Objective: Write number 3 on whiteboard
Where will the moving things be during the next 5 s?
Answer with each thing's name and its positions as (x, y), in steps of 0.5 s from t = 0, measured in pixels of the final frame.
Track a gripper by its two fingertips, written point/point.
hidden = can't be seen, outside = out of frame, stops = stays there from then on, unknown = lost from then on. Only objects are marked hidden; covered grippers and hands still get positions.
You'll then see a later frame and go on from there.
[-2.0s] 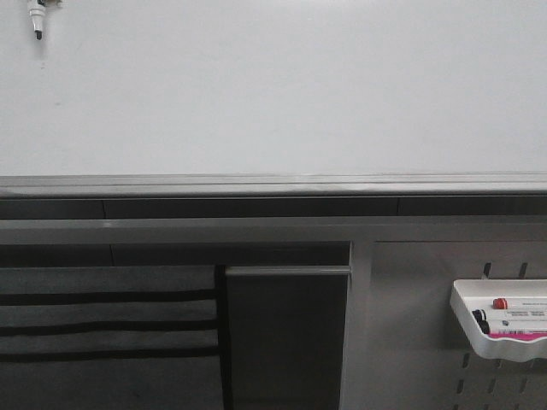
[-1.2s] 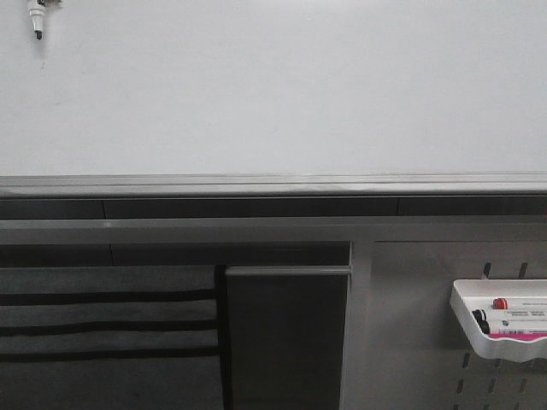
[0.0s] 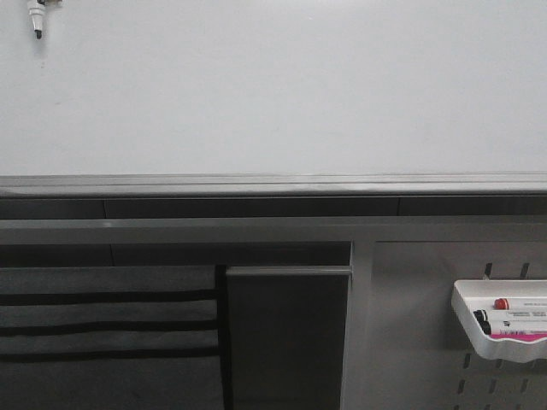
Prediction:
black marker with taped red magnet: (38, 13) (38, 13) (38, 13) (38, 13) (38, 13) (37, 13) (33, 12) hidden (141, 24) (164, 23) (177, 21)
left gripper: outside outside outside outside outside (68, 15)/(13, 19) (50, 15)/(22, 14) outside (114, 73)/(98, 47) (134, 71)/(118, 46) (146, 69)/(130, 45)

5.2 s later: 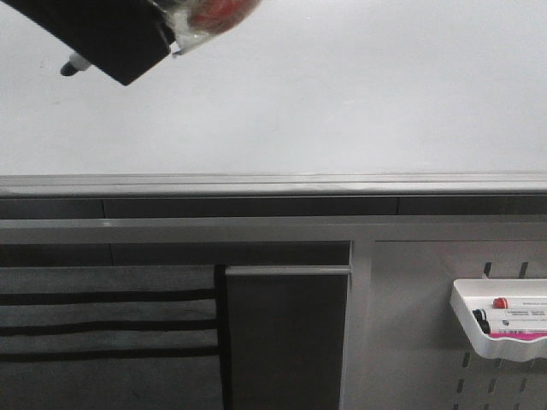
black marker with taped red magnet: (179, 20) (179, 20) (179, 20) (222, 11) (461, 35) (439, 26) (350, 13) (312, 19) (303, 46) (295, 80) (279, 78)
right gripper: outside outside outside outside outside outside outside (335, 9)/(320, 2) (329, 35)/(313, 25) (319, 69)/(302, 57) (311, 66)/(292, 50)

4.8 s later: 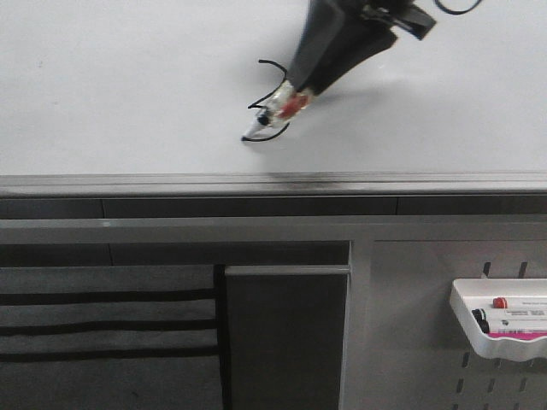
black marker with taped red magnet: (287, 102) (267, 44) (252, 12) (248, 10) (248, 10) (248, 10) (174, 20) (100, 30) (41, 40) (40, 47) (40, 50)
left gripper: outside outside outside (246, 49)/(227, 9) (256, 28)/(234, 7) (256, 28)/(234, 7) (186, 36)/(162, 25) (115, 43)/(90, 42) (58, 47)/(31, 51) (56, 34)/(21, 26) outside
right gripper: (309, 91)/(292, 79) (315, 28)/(291, 8) outside outside outside outside outside outside outside outside outside

